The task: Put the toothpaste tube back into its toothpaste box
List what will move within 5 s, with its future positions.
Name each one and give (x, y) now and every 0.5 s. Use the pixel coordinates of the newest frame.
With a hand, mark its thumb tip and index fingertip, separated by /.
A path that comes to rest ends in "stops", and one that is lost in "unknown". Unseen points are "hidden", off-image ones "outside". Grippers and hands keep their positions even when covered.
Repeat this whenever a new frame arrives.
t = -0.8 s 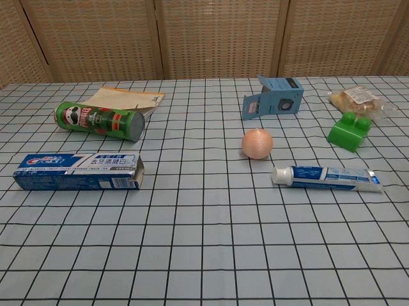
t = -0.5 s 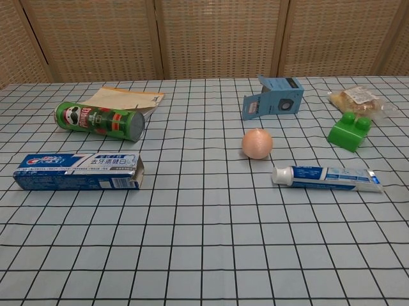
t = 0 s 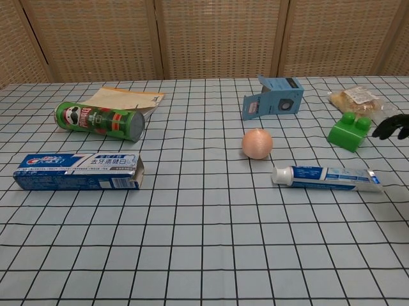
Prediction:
blue and white toothpaste tube: (328, 178) (328, 178) (328, 178) (341, 178) (355, 161) (361, 156) (365, 155) (373, 128) (366, 50) (327, 0) (307, 0)
blue Crest toothpaste box: (79, 171) (79, 171) (79, 171) (79, 171) (79, 171) (79, 171) (78, 168) (93, 141) (134, 105) (178, 98) (188, 93)
left robot hand: outside outside outside outside (0, 131)/(15, 85) (51, 177)/(76, 133) (73, 184)/(85, 148) (89, 160)/(94, 123) (129, 135)/(127, 85) (171, 129)/(167, 80) (182, 125)/(178, 76)
right robot hand: (408, 173)/(373, 135) (351, 187)/(329, 151) (332, 193)/(318, 163) (337, 189)/(329, 165) (353, 171)/(346, 147) (363, 167)/(354, 144) (368, 167)/(358, 143) (379, 139)/(368, 117) (382, 59)/(370, 34) outside outside

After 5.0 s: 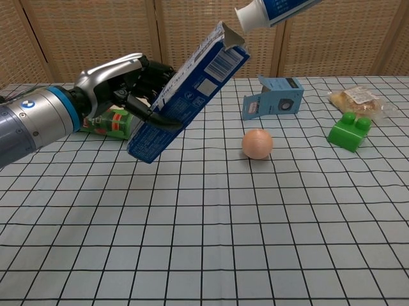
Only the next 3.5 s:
blue and white toothpaste tube: (307, 0) (293, 8) (276, 13) hidden hidden hidden hidden hidden
blue Crest toothpaste box: (188, 93) (193, 92) (207, 88) (225, 89) (233, 85) (201, 102) (133, 143) (109, 175)
left robot hand: (182, 125)/(178, 76) (187, 123)/(182, 74) (200, 120)/(193, 72) (217, 113)/(206, 74) (223, 104)/(208, 71) (191, 119)/(184, 82) (129, 156)/(131, 120) (105, 184)/(118, 152)
right robot hand: outside (309, 15)/(304, 0) (295, 12)/(290, 0) outside outside outside (408, 32)/(373, 1) (408, 47)/(375, 17)

